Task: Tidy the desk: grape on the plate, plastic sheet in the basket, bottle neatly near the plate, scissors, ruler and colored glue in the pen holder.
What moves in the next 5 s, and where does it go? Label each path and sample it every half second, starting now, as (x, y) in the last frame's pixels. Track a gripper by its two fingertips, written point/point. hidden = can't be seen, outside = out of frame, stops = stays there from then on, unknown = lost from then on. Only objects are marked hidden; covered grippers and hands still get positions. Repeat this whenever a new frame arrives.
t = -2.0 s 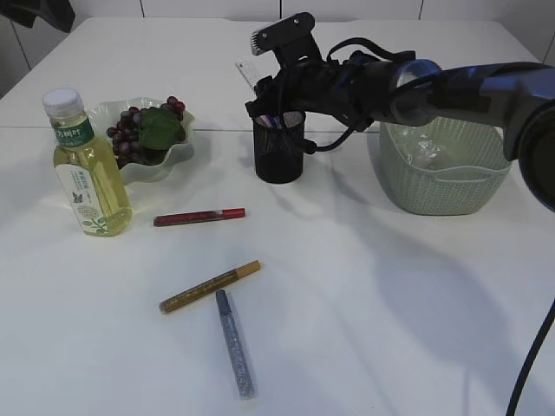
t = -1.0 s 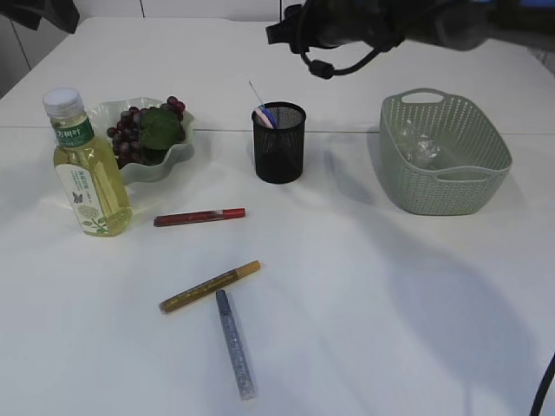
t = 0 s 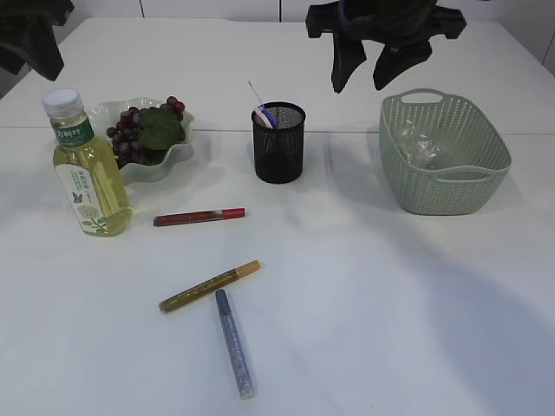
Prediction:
robot's left gripper: (25, 65)/(56, 70) (49, 69)/(72, 81) (101, 112)/(115, 128) (159, 123)/(166, 141) (181, 181)/(184, 198) (204, 191)/(208, 206) (210, 192)/(213, 208) (210, 202)/(212, 217) stops
robot's right gripper: (339, 84)/(376, 82) (366, 131)/(407, 131) (404, 201)/(449, 201) (400, 198)/(444, 197) (400, 199)/(443, 197) (407, 199)/(449, 194) stops

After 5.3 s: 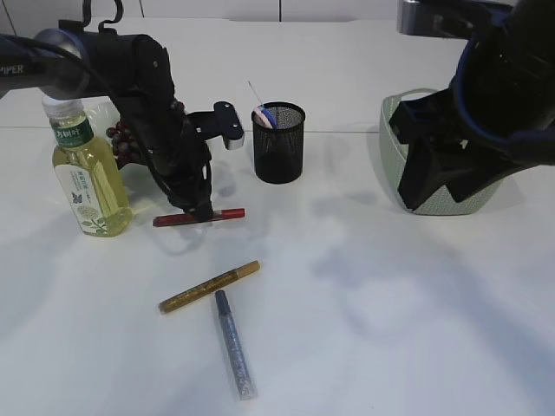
red glitter glue pen: (199, 218) (199, 218) (199, 218) (199, 219) (199, 222) (197, 228) (212, 189) (224, 159) (217, 150) (222, 127) (240, 58)
robot's left gripper: (208, 198)/(213, 217) (209, 204)/(214, 223) (210, 209)/(214, 227) (210, 213)/(214, 227) (210, 217)/(212, 227) (207, 226)/(210, 230) (222, 186)/(226, 189) (233, 158)/(238, 159) (224, 147)/(230, 148) (230, 125)/(236, 126) (247, 53)/(254, 54)

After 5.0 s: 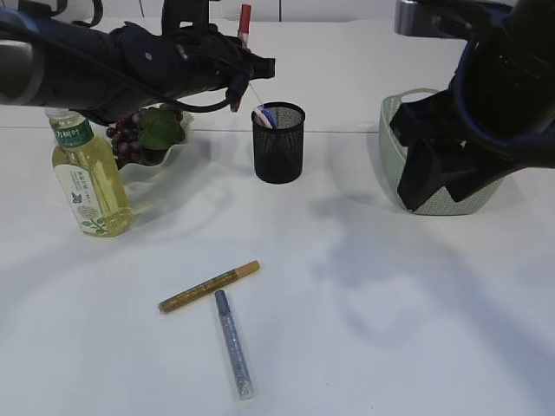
red glitter glue pen: (240, 58) (254, 43) (273, 44) (285, 59) (287, 78) (286, 119) (286, 133) stops
robot's left gripper: (247, 53)/(254, 54) (257, 27)/(264, 28) (283, 41)/(290, 41) (293, 59)/(299, 58) (296, 60)/(302, 60) (292, 61)/(307, 61) (308, 60)/(325, 63) (290, 79)/(305, 86) (212, 135)/(224, 146) (205, 205)/(216, 216) (198, 255)/(208, 267)

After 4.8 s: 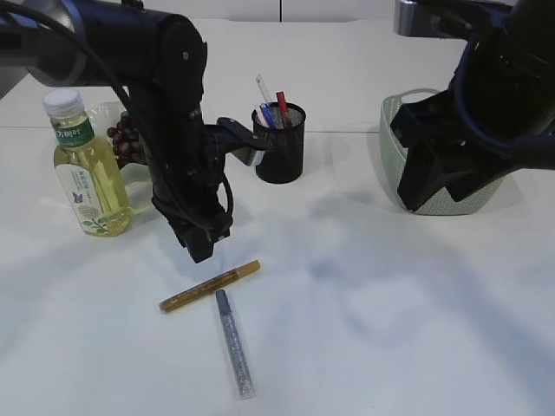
gold glitter glue pen: (210, 287) (210, 287) (210, 287) (210, 287) (210, 287) (210, 287) (209, 289) (207, 290) (199, 241) (214, 176) (236, 110)
robot's left gripper: (197, 242)/(207, 254) (206, 261)/(215, 274) (226, 253)/(235, 265) (250, 254)/(259, 266) (249, 260)/(257, 272) (247, 270)/(255, 283) (248, 273)/(255, 282) (247, 276)/(250, 280) (215, 220)/(219, 222) (242, 144)/(247, 146) (246, 48)/(252, 50)

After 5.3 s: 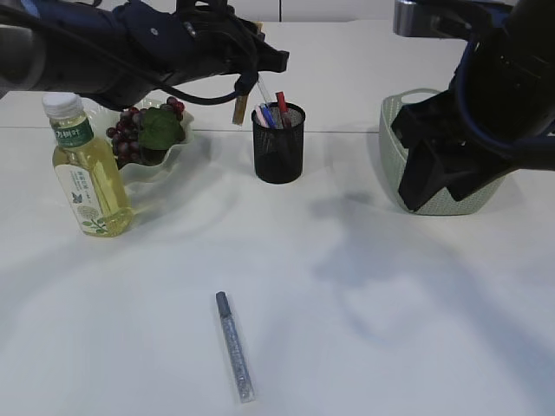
gold glitter glue pen: (248, 74) (274, 49) (281, 73) (284, 84) (284, 84) (284, 85) (284, 133) stops
robot's left gripper: (262, 36)/(269, 37) (282, 9)/(288, 9) (290, 37)/(296, 38) (294, 45)/(300, 45) (295, 45)/(300, 45) (294, 47)/(300, 47) (294, 49)/(302, 49) (290, 52)/(310, 53) (311, 35)/(331, 39) (286, 43)/(304, 50) (188, 74)/(208, 83)

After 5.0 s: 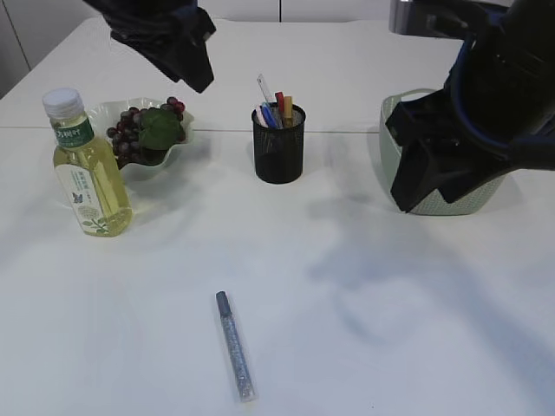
robot's left gripper: (188, 74)/(208, 83) outside outside outside outside stops
robot's right gripper: (401, 201)/(441, 195) (384, 208)/(427, 204) (334, 248)/(381, 239) (254, 330)/(303, 313) (177, 299)/(221, 285) (192, 328)/(232, 314) (207, 334)/(245, 320) (211, 338)/(248, 323) (212, 341)/(249, 327) (213, 346)/(248, 332) (214, 349)/(249, 335)

